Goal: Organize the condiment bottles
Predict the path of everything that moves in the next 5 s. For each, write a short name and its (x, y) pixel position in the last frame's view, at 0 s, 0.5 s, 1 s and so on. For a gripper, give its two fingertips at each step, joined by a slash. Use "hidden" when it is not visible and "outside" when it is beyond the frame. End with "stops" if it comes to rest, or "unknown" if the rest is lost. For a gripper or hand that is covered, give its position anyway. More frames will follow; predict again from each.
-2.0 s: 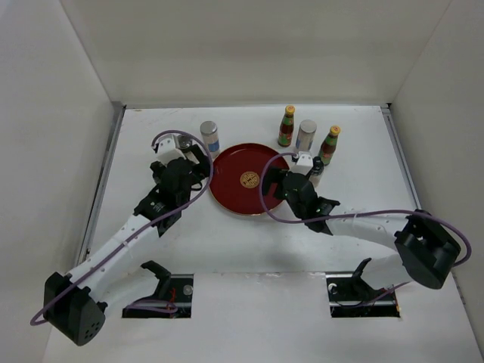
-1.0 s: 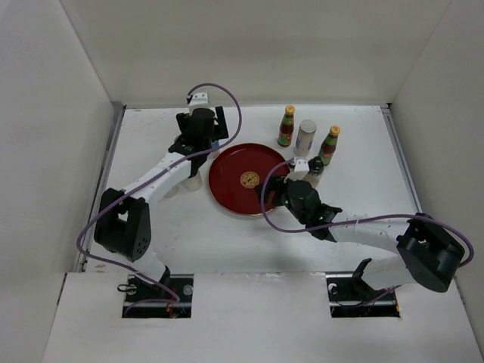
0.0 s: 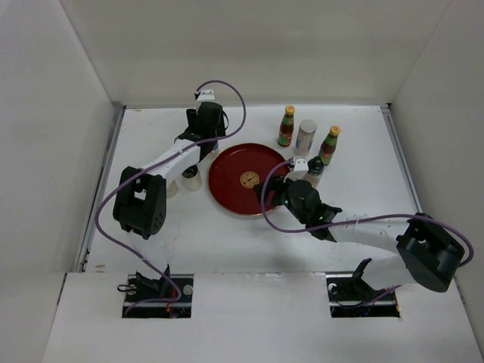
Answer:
silver-lidded jar with blue label: (210, 138) (235, 131) (240, 150) stops
clear-topped grinder: hidden (185, 148) (185, 148) (185, 148) hidden hidden (185, 148) (206, 138) (226, 158) (225, 166) (225, 166)
robot's left gripper: (200, 127)/(217, 126) (220, 119)/(239, 119) (229, 140)/(246, 141) (224, 135)/(249, 136) (172, 137)/(197, 129) (171, 147)/(193, 140) (176, 142)/(193, 137) (195, 125)/(214, 122) (216, 148)/(234, 148) (214, 157)/(237, 156) (190, 152)/(216, 148)
robot's right gripper: (254, 186)/(272, 184) (274, 181)/(278, 181) (280, 178)/(287, 179) (276, 178)/(288, 179) (272, 179)/(289, 181) (268, 183)/(286, 184) stops

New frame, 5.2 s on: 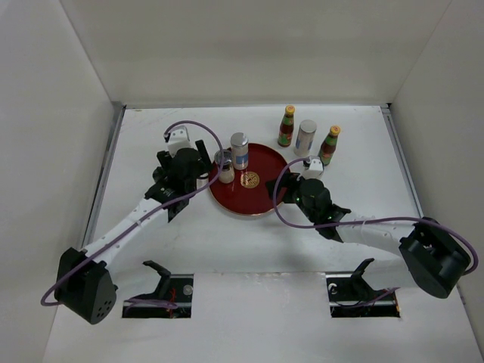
black-capped white shaker: (191, 175) hidden hidden (216, 182) (225, 189) stops
black-capped beige shaker: (165, 181) (165, 181) (165, 181) (165, 181) (165, 181) hidden hidden hidden hidden (219, 158) (253, 181)
robot's left gripper: (179, 162)/(204, 156) (179, 169)/(199, 164) (182, 170)/(198, 166) (211, 178)/(229, 178) (217, 180)/(235, 180) (190, 165)/(217, 161) (149, 180)/(175, 168) (150, 180)/(172, 169) (152, 176)/(169, 168) (199, 147)/(219, 143) (247, 165)/(266, 168)
robot's right gripper: (266, 182)/(285, 183) (266, 183)/(285, 184) (266, 183)/(285, 184) (265, 185)/(285, 185) (266, 185)/(284, 185) (266, 185)/(285, 185) (265, 185)/(284, 185) (263, 185)/(283, 186) (263, 185)/(282, 185) (276, 176)/(295, 178) (292, 170)/(310, 177)

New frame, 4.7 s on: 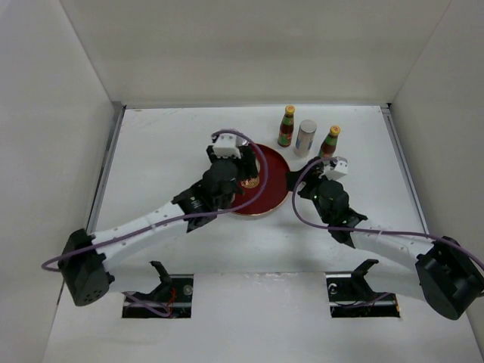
black-capped beige shaker: (249, 163) (255, 190) (256, 198) stops
yellow-capped sauce bottle: (287, 126) (287, 126) (287, 126) (287, 126) (287, 126) (287, 126) (287, 126) (286, 126) (285, 123) (268, 130) (260, 142)
robot's left gripper: (233, 152)/(253, 153) (248, 171)/(267, 174) (246, 188)/(264, 192) (245, 176)/(272, 182) (204, 160)/(210, 159) (181, 184)/(186, 181) (182, 183)/(189, 179) (183, 183)/(190, 180) (184, 185)/(191, 181) stops
robot's right gripper: (287, 172)/(305, 177) (292, 171)/(309, 177) (292, 171)/(309, 178) (291, 171)/(308, 176) (285, 162)/(288, 163) (285, 109)/(303, 112) (283, 112)/(299, 113) (286, 110)/(295, 110) (283, 107)/(292, 107) (266, 109)/(276, 108) (255, 127)/(265, 125)

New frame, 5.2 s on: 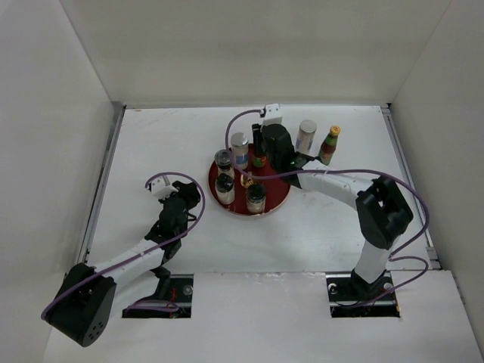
yellow-capped sauce bottle: (259, 148) (253, 163) (248, 168) stops
yellow-capped sauce bottle: (329, 146) (329, 146) (329, 146) (329, 146) hidden (329, 146) (329, 146) (322, 125) (275, 135) (263, 139) (262, 141)
robot's right gripper: (256, 136)/(265, 134) (248, 147)/(258, 145) (242, 153)/(251, 150) (234, 147)/(256, 142) (317, 111)/(328, 114) (330, 127)/(346, 131) (335, 125)/(344, 128) (329, 100)/(340, 102) (275, 107)/(286, 106) (260, 120)/(270, 119) (254, 120)/(272, 119)

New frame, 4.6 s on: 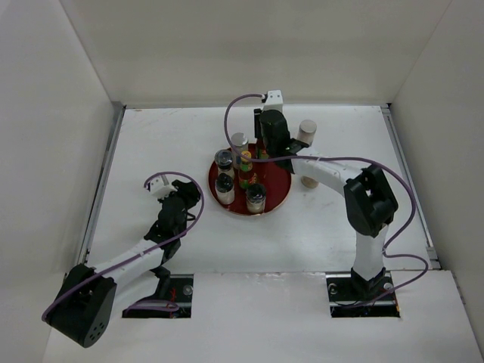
silver-lidded jar with blue label: (305, 138) (305, 138) (305, 138) (305, 138) (305, 138) (292, 145) (272, 156) (263, 160) stops
robot's right gripper: (260, 121)/(269, 120) (254, 118)/(275, 117) (304, 107)/(329, 113) (299, 120)/(320, 124) (300, 124)/(316, 126) (287, 129)/(304, 130) (261, 148)/(277, 146) (253, 147)/(274, 144) (298, 135)/(320, 139) (304, 161)/(327, 165) (307, 163)/(324, 167)

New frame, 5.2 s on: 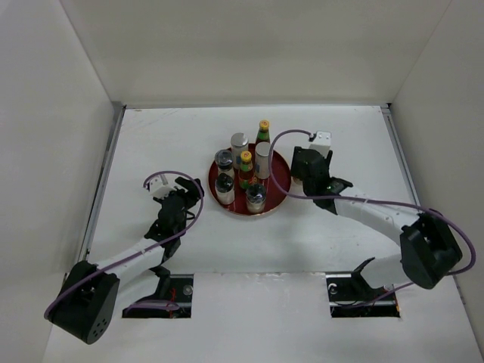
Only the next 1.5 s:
black-capped beige shaker: (302, 170) (280, 178) stops
robot's left gripper: (183, 188)/(197, 179) (172, 189)/(191, 174) (169, 190)/(188, 175) (172, 189)/(192, 173)
robot's right gripper: (298, 162)/(315, 163) (273, 171)/(290, 171) (264, 169)/(288, 168) (289, 161)/(315, 165)

